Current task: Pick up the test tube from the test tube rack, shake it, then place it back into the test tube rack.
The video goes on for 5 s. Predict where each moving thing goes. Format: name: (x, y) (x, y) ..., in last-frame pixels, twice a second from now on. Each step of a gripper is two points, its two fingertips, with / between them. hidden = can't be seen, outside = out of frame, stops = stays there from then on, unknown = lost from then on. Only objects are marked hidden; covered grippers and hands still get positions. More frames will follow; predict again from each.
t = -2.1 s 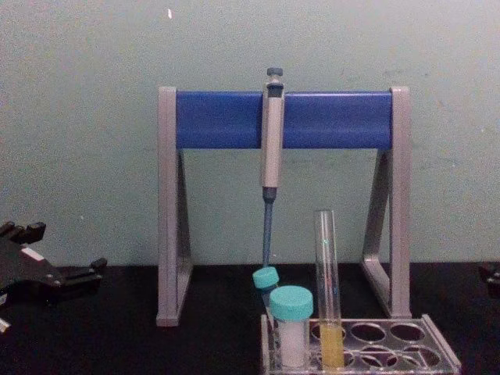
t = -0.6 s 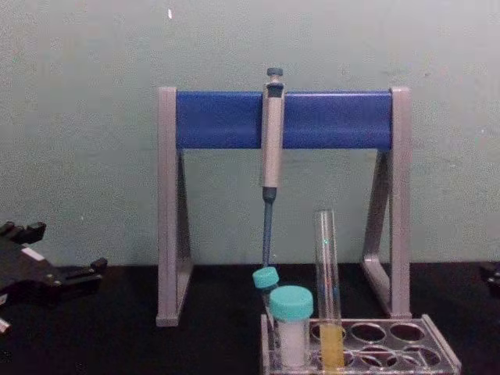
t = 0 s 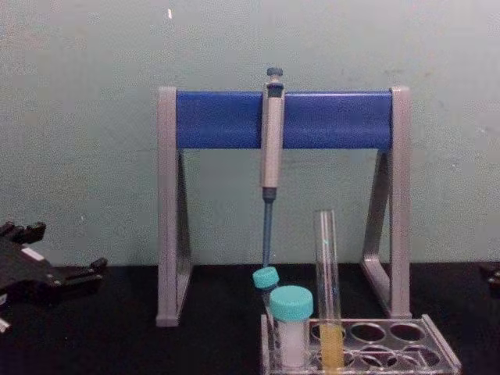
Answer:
robot's right gripper: (484, 268)/outside (481, 276)/outside (443, 295)/outside (389, 299)/(440, 277) (329, 275)/(376, 255) (294, 267)/(341, 247) (286, 273)/(332, 253) (286, 272)/(332, 253) (295, 267)/(323, 255) (306, 264)/(318, 259) (306, 264)/(318, 259)

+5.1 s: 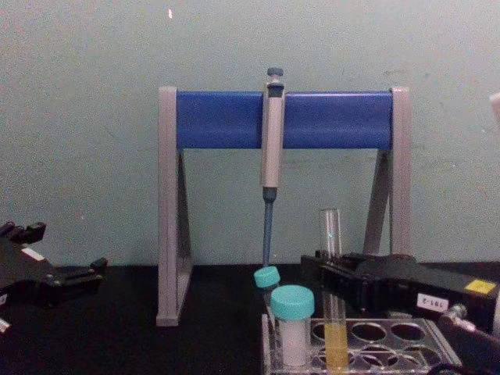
glass test tube with yellow liquid: (334, 302) (330, 287) (325, 273) (322, 245) (328, 190) (338, 178) (356, 193) (353, 200) (338, 189) (357, 192) (377, 210)
robot's right gripper: (306, 264)/(318, 259) (305, 264)/(316, 259) (291, 255)/(302, 249) (293, 195)/(305, 190) (300, 135)/(312, 130) (312, 131)/(323, 127) (350, 137)/(361, 134) (314, 150)/(326, 147) (308, 139)/(319, 135) (346, 137)/(358, 134) (349, 155)/(361, 152)

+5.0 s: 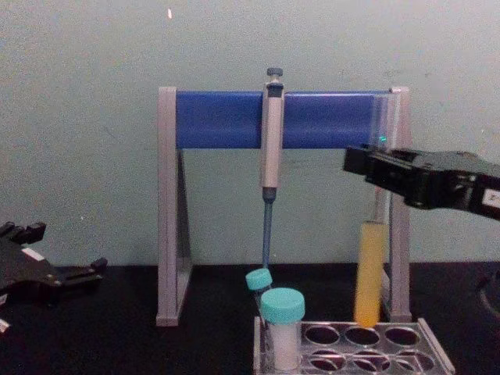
glass test tube with yellow liquid: (377, 210) (345, 199) (360, 189) (385, 192) (383, 207) (331, 197) (351, 192) (355, 191) (341, 194) (335, 220) (335, 235)
robot's right gripper: (349, 155)/(361, 152) (318, 145)/(330, 142) (331, 139)/(343, 136) (365, 138)/(377, 135) (352, 159)/(364, 155) (297, 144)/(309, 140) (328, 143)/(340, 140) (329, 142)/(341, 139) (318, 140)/(329, 137) (305, 163)/(315, 158) (305, 193)/(315, 187)

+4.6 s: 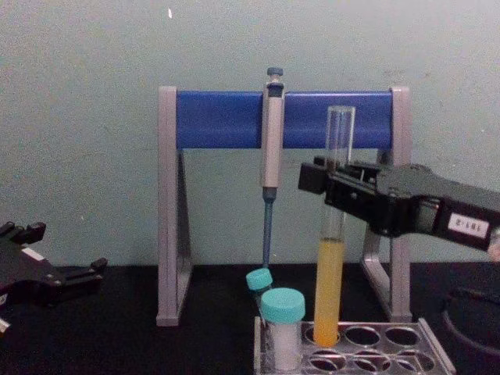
glass test tube with yellow liquid: (334, 227) (335, 237) (337, 248) (338, 261) (336, 279) (334, 297) (330, 308) (325, 308) (319, 308) stops
robot's right gripper: (305, 171)/(315, 166) (304, 193)/(314, 187) (309, 196)/(319, 190) (311, 207)/(321, 201) (309, 231)/(319, 225) (306, 254)/(317, 247) (306, 270)/(317, 263) (305, 272)/(317, 264) (293, 277)/(325, 257) (287, 280)/(332, 253) (313, 163)/(361, 141)

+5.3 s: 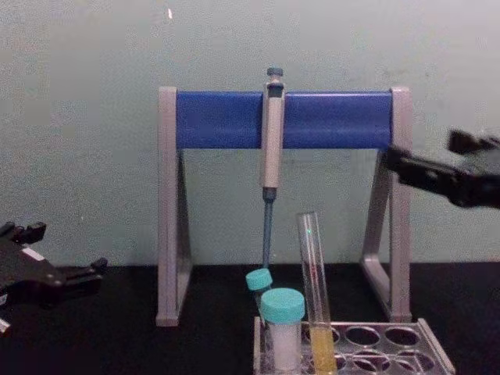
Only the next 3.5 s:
robot's right gripper: (387, 152)/(447, 135) (446, 251)/outside (444, 307)/outside stops

